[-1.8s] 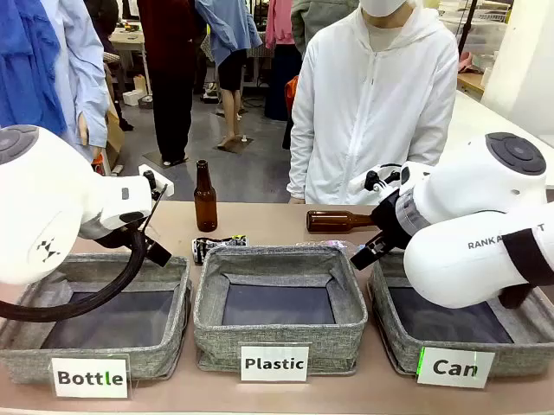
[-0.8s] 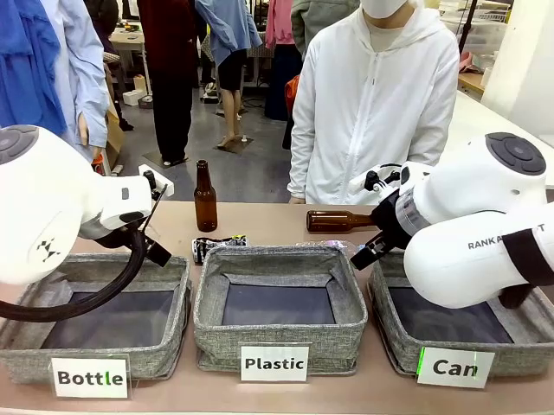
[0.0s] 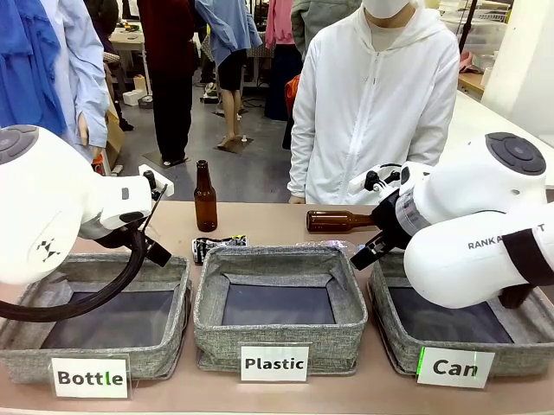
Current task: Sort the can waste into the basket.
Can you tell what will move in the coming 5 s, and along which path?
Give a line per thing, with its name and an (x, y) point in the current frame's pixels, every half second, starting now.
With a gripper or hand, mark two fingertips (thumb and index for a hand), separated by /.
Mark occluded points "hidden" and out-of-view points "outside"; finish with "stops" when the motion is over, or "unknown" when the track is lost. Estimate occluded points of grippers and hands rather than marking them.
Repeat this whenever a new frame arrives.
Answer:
brown glass bottle: (205, 199) (205, 199) (205, 199) (205, 199) (205, 199) (205, 199) (205, 199) (205, 199) (210, 194) (207, 204) (181, 244)
hand on the left: (300, 212)/(294, 215) (303, 210)/(297, 214) (306, 208)/(299, 213) (308, 207)/(301, 212) (310, 206)/(304, 211) (297, 208)/(289, 213) (261, 199)/(253, 202) (224, 193)/(208, 191) (225, 207)/(196, 202) (220, 214)/(194, 214) (197, 240)/(169, 243)
robot's left gripper: (167, 262)/(137, 242) (162, 241)/(131, 224) (39, 200)/(21, 189) outside outside outside/(3, 206) outside (16, 163)/(19, 192) (158, 157)/(134, 163) (77, 132)/(68, 150) outside
robot's right gripper: (383, 242)/(354, 263) (394, 223)/(363, 244) (473, 208)/(441, 212) outside outside outside stops

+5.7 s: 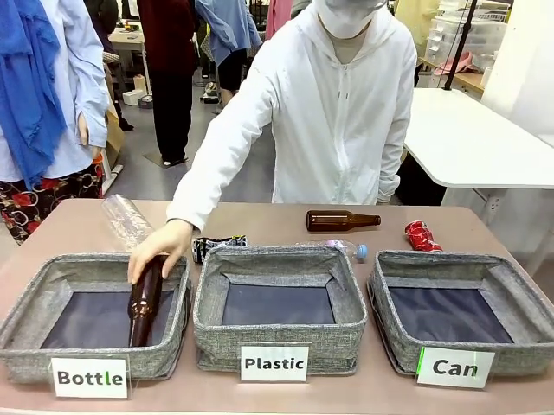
brown glass bottle: (145, 300) (148, 309) (142, 310) stops
brown glass bottle: (339, 221) (339, 221) (339, 221) (339, 221) (339, 221) (339, 221) (339, 221) (338, 208) (294, 192) (193, 214) (121, 266)
hand on the left: (164, 277)/(134, 283) (194, 200)/(183, 202) (280, 207)/(276, 212) (277, 212)/(270, 215) (273, 203)/(266, 207) (312, 208)/(303, 211) (332, 217)/(323, 233) (328, 205)/(320, 219) (282, 183)/(275, 199) (209, 206)/(177, 218) (150, 249)/(114, 247)
robot's left gripper: outside outside outside (93, 154)/(83, 169) (192, 185)/(174, 178) (204, 191)/(186, 182) (212, 208)/(212, 190) (215, 219)/(228, 198) (185, 208)/(194, 188) outside/(10, 164) outside

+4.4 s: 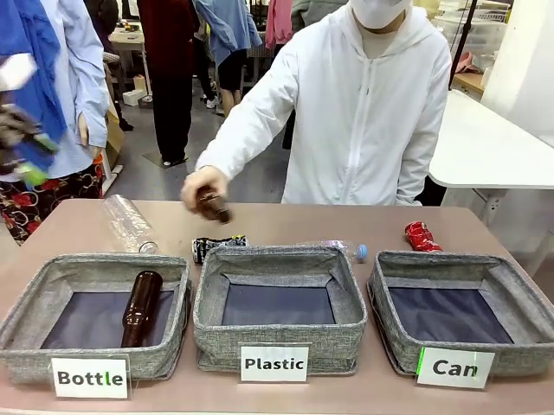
brown glass bottle: (210, 203) (124, 259) (111, 295) (104, 310) (105, 311) (109, 312) stops
hand on the left: (222, 195)/(193, 212) (154, 246)/(113, 242) (136, 260)/(115, 267) (182, 210)/(172, 217) (246, 181)/(239, 183) (267, 200)/(261, 204) (276, 208)/(270, 213) (287, 209)/(280, 213) (302, 208)/(296, 212) (316, 205)/(310, 210) (319, 204)/(313, 209)
robot's left gripper: (40, 181)/(53, 154) outside outside outside outside (98, 191)/(108, 169) (177, 205)/(182, 184) (199, 209)/(204, 189) (216, 223)/(218, 199) (219, 246)/(221, 223) (219, 252)/(222, 230)

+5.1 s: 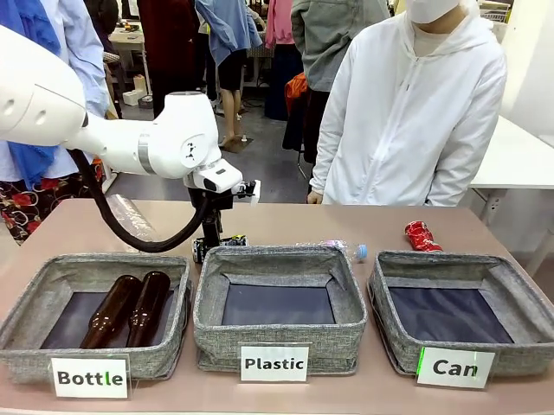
large clear plastic bottle: (130, 224) (130, 224) (130, 224) (130, 224) (130, 224) (143, 204) (213, 208) (273, 254) (280, 290) (281, 297) (281, 297)
hand on the left: (319, 204)/(313, 209) (250, 174)/(244, 178) (210, 175)/(204, 179) (149, 185)/(140, 188) (144, 214)/(104, 212) (163, 201)/(125, 191) (215, 194)/(178, 198) (262, 221)/(233, 235) (281, 240)/(265, 253) (285, 215)/(276, 220) (283, 205)/(277, 207)
robot's left gripper: (219, 254)/(222, 233) (219, 259)/(221, 238) (187, 213)/(187, 189) (38, 209)/(32, 185) outside (3, 233)/(2, 214) (67, 221)/(63, 207) (3, 226)/outside (16, 240)/(16, 222) (138, 203)/(135, 179) (198, 218)/(203, 195)

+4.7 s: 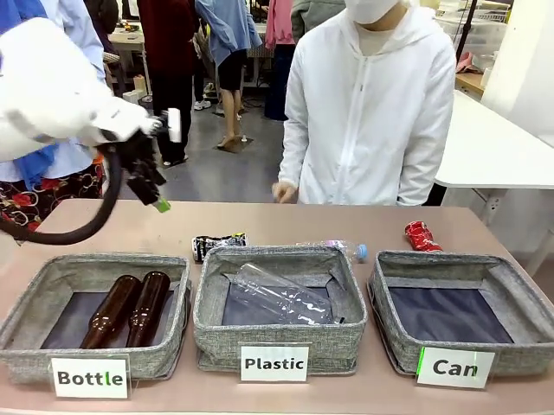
small plastic bottle with blue cap: (330, 252) (330, 252) (330, 252) (330, 252) (330, 252) (330, 252) (330, 252) (330, 252) (322, 242) (312, 231) (302, 252)
crushed black can: (220, 247) (220, 247) (220, 247) (220, 247) (220, 247) (214, 235) (206, 219) (198, 204) (189, 211) (180, 223) (127, 224)
hand on the left: (285, 201)/(278, 202) (282, 208)/(276, 210) (283, 212)/(277, 216) (291, 213)/(285, 216) (299, 213)/(293, 217) (314, 224)/(306, 226) (330, 237)/(321, 238) (347, 251)/(336, 249) (345, 242)/(331, 243) (337, 228)/(321, 232) (325, 255)/(308, 257)
robot's left gripper: (170, 209)/(170, 184) (209, 222)/(214, 200) (219, 239)/(223, 218) (221, 260)/(223, 240) (225, 260)/(225, 241) (224, 258)/(224, 251) (222, 255)/(222, 252) (208, 226)/(208, 226) (181, 236)/(181, 236) (173, 249)/(173, 249) (163, 226)/(163, 226)

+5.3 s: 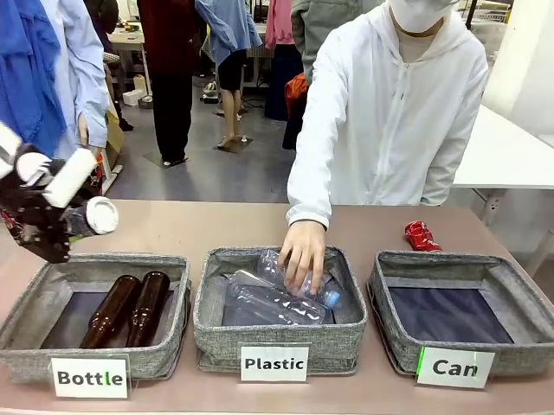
small plastic bottle with blue cap: (296, 278) (289, 288) stops
crushed black can: (78, 220) (81, 219) (166, 207) (358, 193) (435, 224) (449, 257) (464, 290) (473, 309) stops
hand on the left: (315, 287)/(299, 287) (305, 199)/(297, 204) (285, 202)/(277, 205) (280, 208)/(274, 212) outside outside outside outside outside outside outside
robot's left gripper: (101, 238)/(101, 238) (105, 241)/(105, 241) (184, 229)/(184, 229) (372, 208)/(372, 208) (497, 281)/(497, 281) (477, 298)/(496, 277) (470, 288)/(497, 259) (465, 268)/(492, 237) (411, 209)/(435, 182) (264, 234)/(293, 224) (128, 250)/(154, 235)
robot's right gripper: outside outside outside outside outside outside outside outside outside outside (538, 276)/(552, 235)

